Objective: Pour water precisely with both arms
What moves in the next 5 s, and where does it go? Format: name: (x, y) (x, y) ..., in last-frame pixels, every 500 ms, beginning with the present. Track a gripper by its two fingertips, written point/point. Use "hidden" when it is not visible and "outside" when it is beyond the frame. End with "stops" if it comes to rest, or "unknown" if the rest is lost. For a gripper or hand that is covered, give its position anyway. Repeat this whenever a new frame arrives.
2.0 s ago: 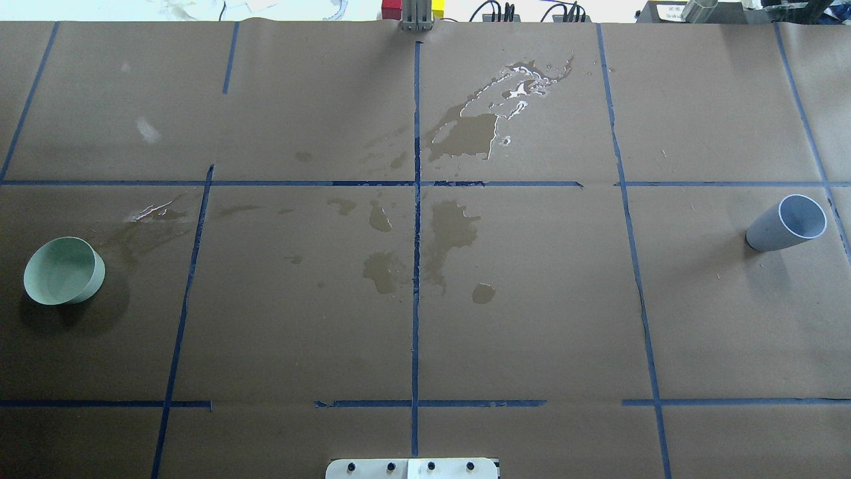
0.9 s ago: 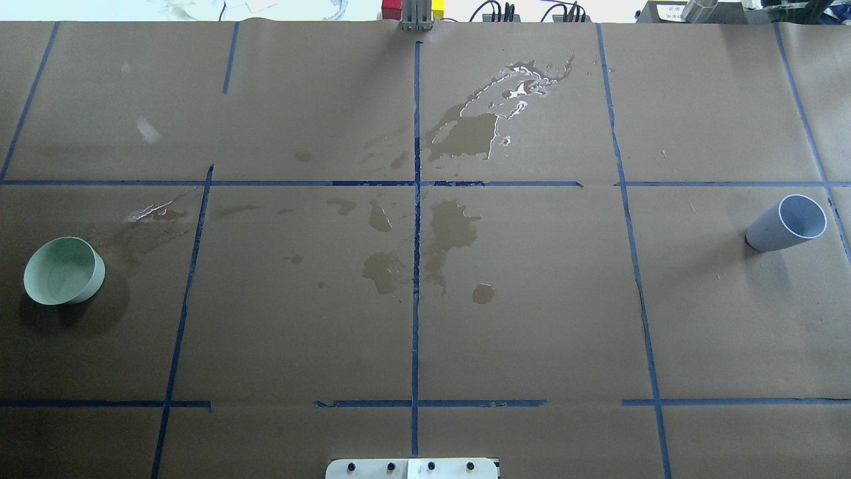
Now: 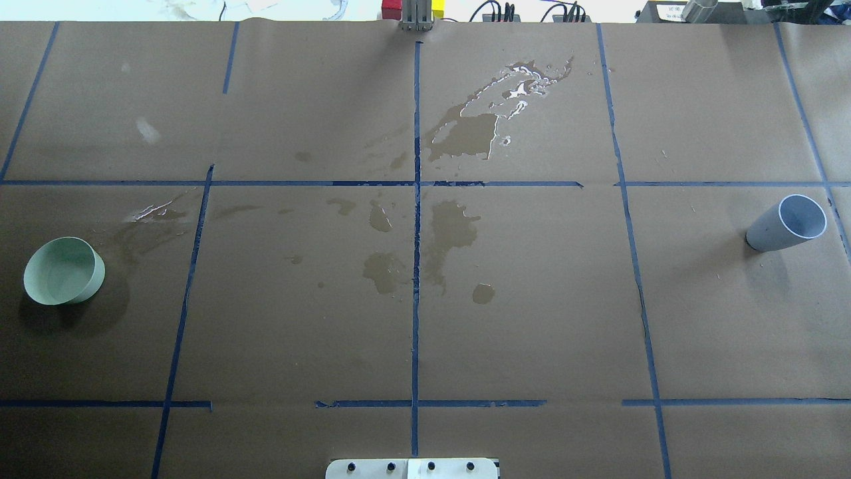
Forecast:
light green bowl: (64, 271) (64, 271) (64, 271) (64, 271) (67, 268) (92, 251) (170, 243) (276, 253) (362, 251) (397, 247) (411, 245)
robot's left gripper: outside outside outside/(18, 264) (2, 273)/(48, 271) (31, 272)/(46, 271) (58, 257)/(59, 257) (128, 239)/(129, 239) (248, 256)/(249, 256) (336, 253)/(337, 253) (375, 246)/(376, 246) (381, 249)/(385, 249)

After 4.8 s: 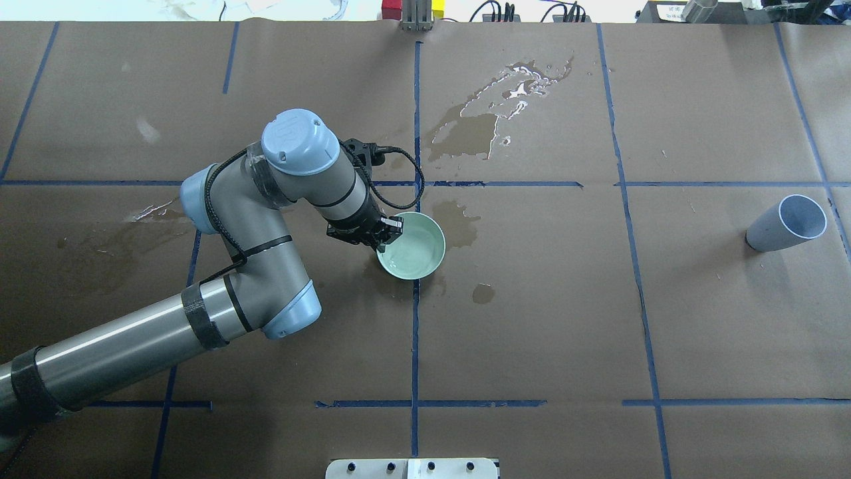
robot's left gripper: (379, 247)/(382, 247) (382, 249)/(388, 249) (382, 248)/(394, 249) (375, 245)/(404, 245) (372, 224)/(413, 222) (362, 215)/(407, 211) (355, 216)/(402, 212) stops
robot's right gripper: outside outside outside outside outside outside (828, 279)/outside (827, 280)/outside (831, 271)/outside (833, 262)/outside (830, 251)/outside

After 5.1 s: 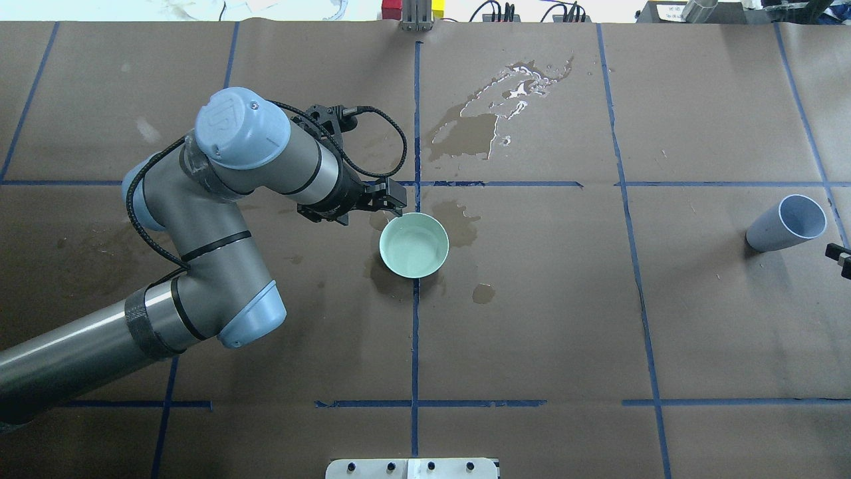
robot's right gripper: (827, 250)/outside (807, 246)/outside (795, 248)/(846, 239) (784, 253)/(836, 245) (779, 250)/(831, 244) (771, 249)/(822, 242) (763, 247)/(813, 241) (757, 245)/(807, 239) (764, 241)/(815, 236) (755, 231)/(806, 227) (759, 226)/(809, 223)

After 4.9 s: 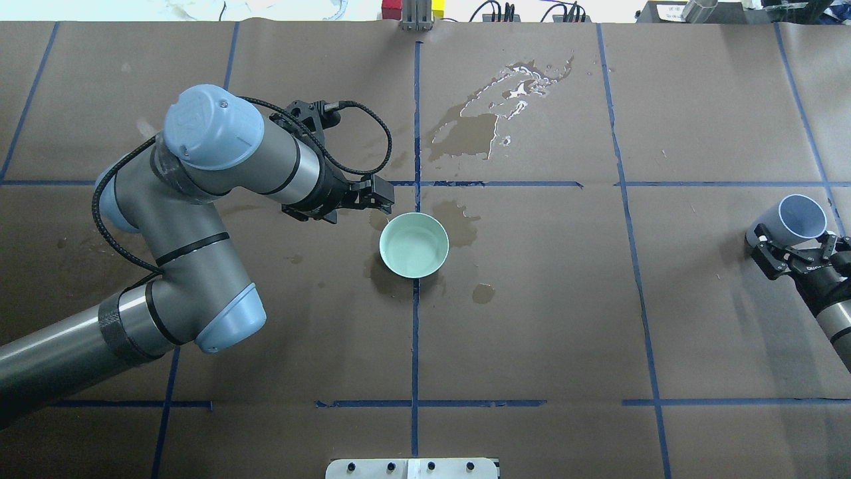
tall blue cup: (786, 224) (788, 223) (782, 216) (767, 193) (712, 165) (633, 149) (550, 165) (482, 179) (477, 195) (474, 204) (474, 208)
robot's left gripper: (338, 217)/(387, 208) (338, 216)/(387, 208) (338, 216)/(388, 207) (338, 216)/(388, 207) (337, 216)/(387, 207) (336, 216)/(385, 207) (331, 207)/(380, 198) (317, 190)/(367, 179) (311, 178)/(361, 166) stops
robot's right gripper: (758, 227)/(808, 224) (761, 223)/(811, 220) (750, 213)/(795, 210) (738, 190)/(781, 183) (686, 164)/(728, 153) (594, 145)/(636, 132) (490, 158)/(534, 143) (460, 184)/(502, 165) (457, 202)/(492, 174) (457, 213)/(485, 182) (457, 219)/(480, 185)

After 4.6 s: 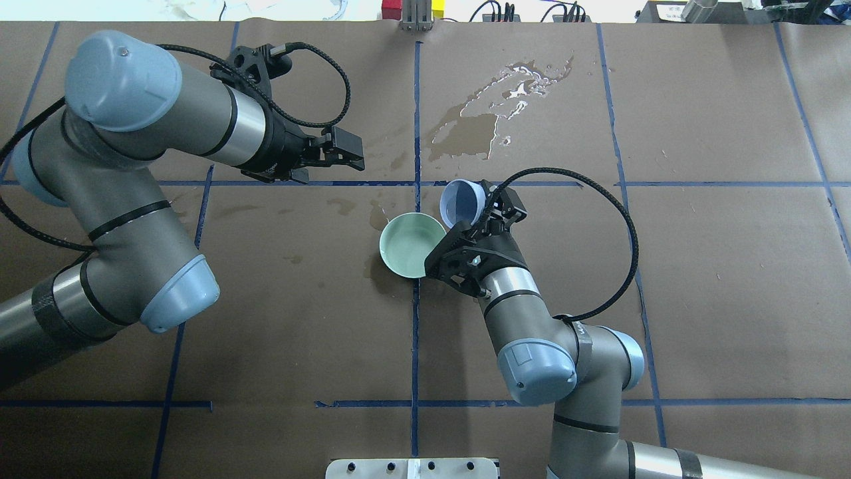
tall blue cup: (473, 205) (474, 209) (474, 213) (475, 216) (472, 214) (465, 212) (459, 207) (489, 212) (586, 218) (692, 224) (778, 232)
robot's right gripper: (456, 215)/(484, 183) (457, 219)/(479, 186) (459, 223)/(475, 188) (459, 224)/(473, 190) (457, 223)/(470, 189) (448, 220)/(467, 186) (438, 215)/(471, 186) (463, 216)/(506, 196) (561, 224)/(603, 212) (665, 221)/(708, 216) (752, 229)/(796, 228)

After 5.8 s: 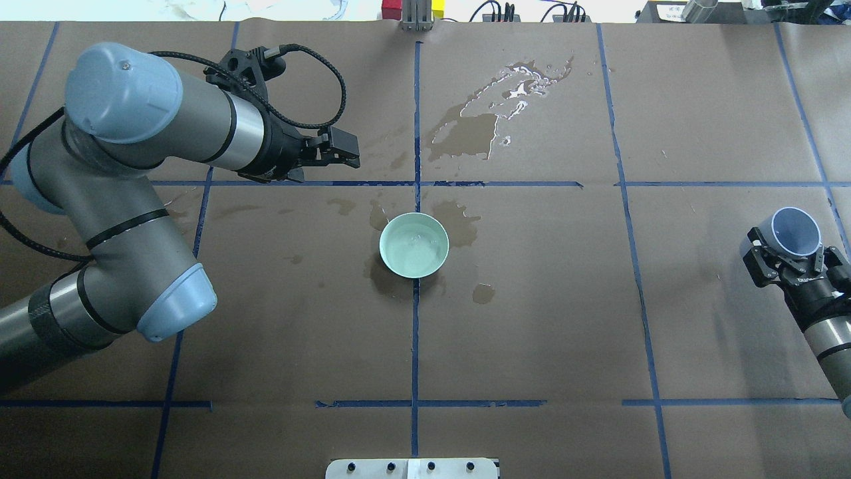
tall blue cup: (782, 236) (769, 236) (763, 236) (757, 236) stops
robot's left gripper: (305, 175)/(356, 161) (304, 174)/(355, 161) (304, 173)/(355, 159) (303, 173)/(354, 160) (302, 174)/(353, 160) (302, 174)/(353, 160) (302, 174)/(353, 160) (302, 173)/(353, 159) (302, 173)/(353, 159) (300, 184)/(351, 171) (312, 220)/(364, 208)
robot's right gripper: (752, 230)/(794, 230) (740, 230)/(782, 229) (738, 231)/(780, 230) (729, 230)/(770, 229) (729, 230)/(770, 229) (727, 232)/(775, 231) (728, 227)/(777, 227) (733, 216)/(783, 216) (739, 204)/(791, 204) (742, 183)/(797, 181) (763, 143)/(820, 137)

